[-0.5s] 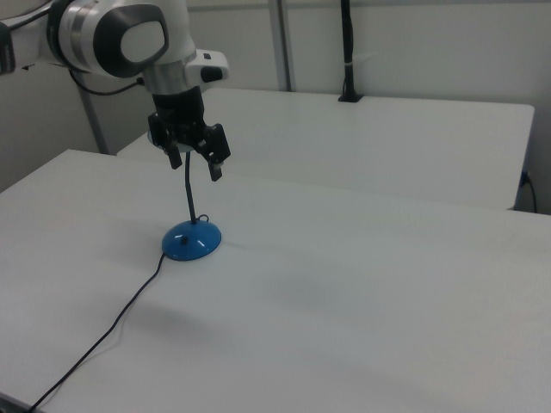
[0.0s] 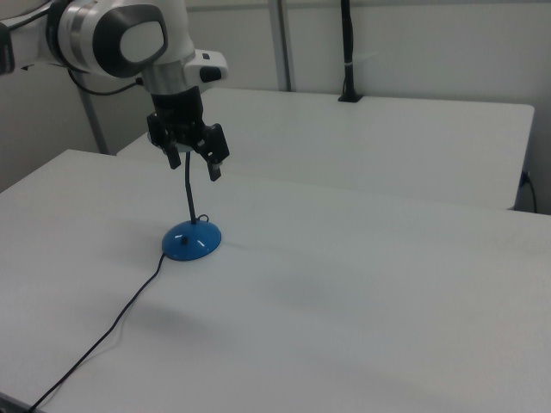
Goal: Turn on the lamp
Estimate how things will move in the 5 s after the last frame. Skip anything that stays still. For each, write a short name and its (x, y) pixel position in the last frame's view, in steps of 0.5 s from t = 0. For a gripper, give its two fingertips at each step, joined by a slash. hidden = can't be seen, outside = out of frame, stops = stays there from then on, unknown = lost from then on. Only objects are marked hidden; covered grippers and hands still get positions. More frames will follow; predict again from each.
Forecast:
gripper: (216, 178)/(179, 167) (216, 178)/(179, 168) (212, 189)/(167, 186) (192, 209)/(181, 208) (183, 229)/(183, 229) (182, 229)/(182, 229) (184, 234)/(183, 234) (184, 237)/(184, 236) (185, 237)/(184, 237) (185, 237)/(185, 237) (164, 247)/(154, 246)

